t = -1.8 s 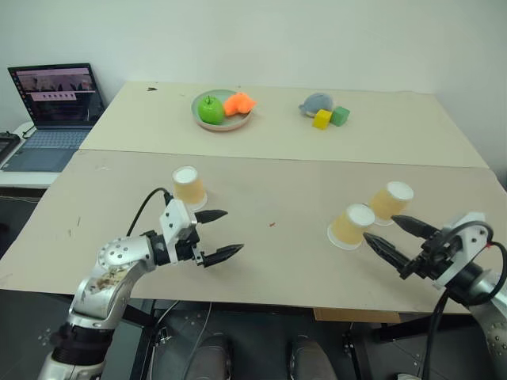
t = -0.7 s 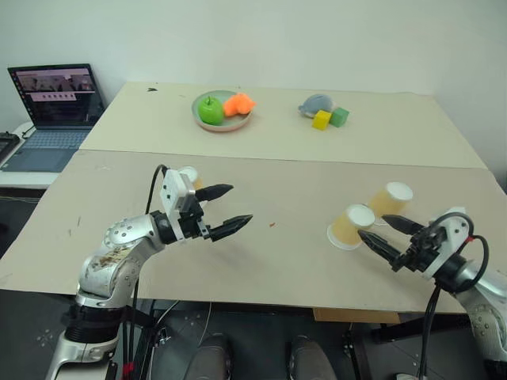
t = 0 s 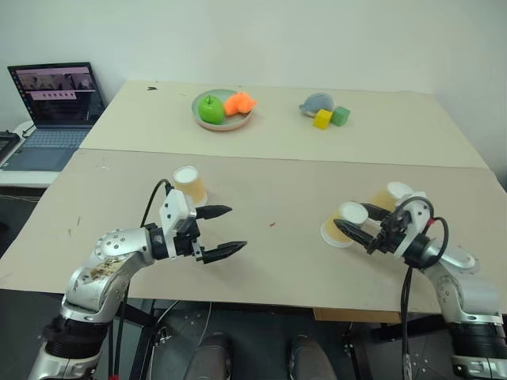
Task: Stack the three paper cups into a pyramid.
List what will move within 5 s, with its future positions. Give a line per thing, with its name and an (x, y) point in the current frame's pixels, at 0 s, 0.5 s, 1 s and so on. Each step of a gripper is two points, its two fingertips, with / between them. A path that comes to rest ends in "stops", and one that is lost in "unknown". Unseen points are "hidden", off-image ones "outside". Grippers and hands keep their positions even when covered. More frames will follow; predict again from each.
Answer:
yellow paper cup: (343, 225) (314, 217) (277, 212) (250, 207) (258, 209) stops
yellow paper cup: (389, 203) (386, 201) (384, 199) (383, 198) (388, 199) (384, 199) (383, 198) (383, 196) (379, 194) (369, 186) (321, 201)
left gripper: (233, 208)/(247, 242) (219, 210)/(238, 241) (208, 210)/(230, 239) (202, 209)/(227, 236) (234, 205)/(252, 235) (262, 209)/(272, 245) (276, 209)/(283, 249) (272, 206)/(281, 244) (268, 203)/(278, 239) (238, 194)/(254, 224) (217, 192)/(237, 219)
right gripper: (358, 204)/(333, 219) (326, 197)/(305, 213) (283, 189)/(268, 210) (253, 183)/(243, 205) (331, 169)/(322, 179) (393, 196)/(369, 199) (422, 205)/(392, 205) (408, 192)/(380, 195) (398, 184)/(370, 187) (385, 172)/(359, 177) (333, 182)/(314, 198)

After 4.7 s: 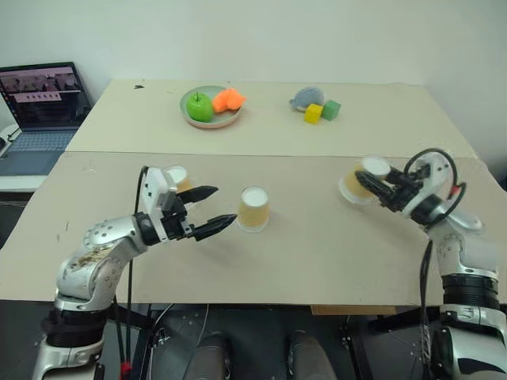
yellow paper cup: (364, 180) (292, 215) (285, 212) (281, 207) (284, 214) (281, 214) (288, 215) stops
yellow paper cup: (180, 188) (185, 186) (184, 186) (181, 187) (185, 186) (182, 187) (191, 185) (189, 185) (191, 185) (194, 184) (197, 184)
left gripper: (219, 188)/(238, 215) (215, 195)/(236, 222) (214, 191)/(237, 218) (213, 189)/(236, 215) (214, 185)/(238, 209) (185, 180)/(210, 184) (124, 209)/(157, 202) (142, 188)/(173, 188) (157, 179)/(188, 182) (170, 172)/(201, 179) (183, 165)/(215, 176)
right gripper: (379, 165)/(355, 172) (302, 194)/(286, 215) (294, 192)/(279, 213) (289, 188)/(274, 207) (295, 193)/(287, 211) (347, 187)/(338, 206) (314, 211)/(309, 241) (322, 207)/(313, 236) (327, 205)/(318, 233) (332, 204)/(321, 231) (337, 202)/(325, 230)

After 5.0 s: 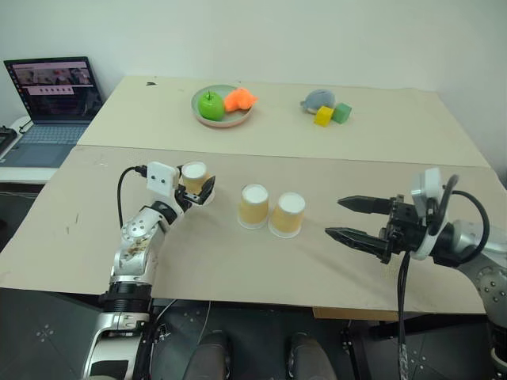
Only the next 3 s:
yellow paper cup: (197, 184) (226, 171) (262, 154) (273, 173) (274, 181) (276, 177) (275, 181)
left gripper: (183, 165)/(215, 176) (212, 149)/(240, 164) (249, 126)/(273, 149) (267, 145)/(285, 171) (270, 154)/(286, 180) (272, 149)/(288, 174) (274, 125)/(289, 152)
right gripper: (337, 202)/(325, 230) (339, 202)/(326, 231) (341, 204)/(328, 232) (344, 205)/(330, 233) (347, 204)/(332, 233) stops

